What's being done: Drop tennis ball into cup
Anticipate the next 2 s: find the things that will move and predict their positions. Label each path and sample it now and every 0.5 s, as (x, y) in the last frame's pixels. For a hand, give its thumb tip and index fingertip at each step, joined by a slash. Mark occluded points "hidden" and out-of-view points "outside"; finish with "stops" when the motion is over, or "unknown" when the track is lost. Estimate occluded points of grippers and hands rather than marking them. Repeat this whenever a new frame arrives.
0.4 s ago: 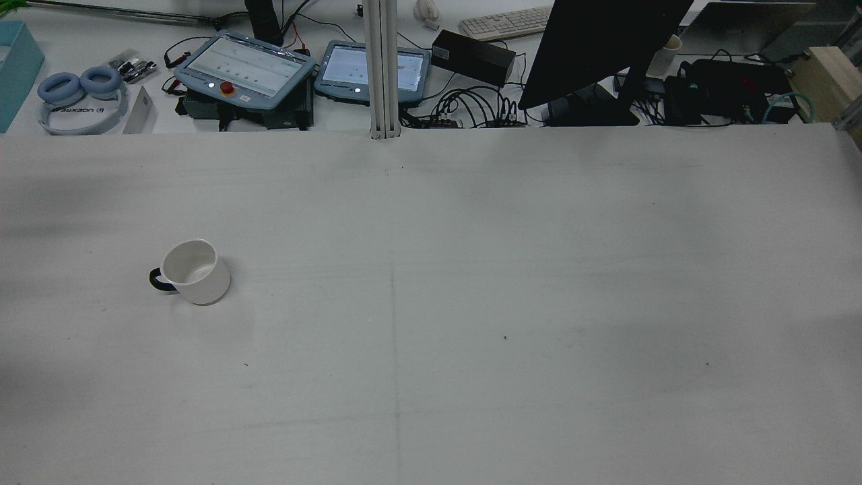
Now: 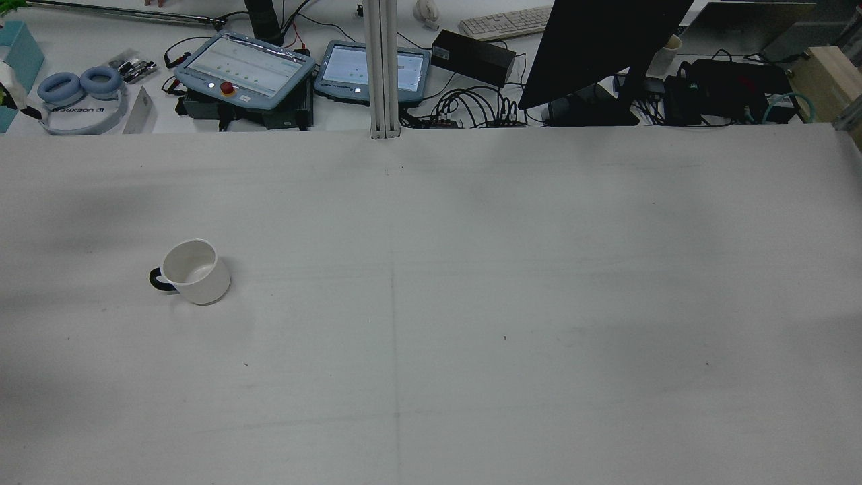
yellow tennis ball: hidden (135, 191) (156, 207) (190, 264) (194, 271)
robot hand: (0, 187)/(43, 117) (131, 215)/(167, 135) (166, 232)/(202, 154) (178, 231)/(204, 148) (147, 193)/(167, 112)

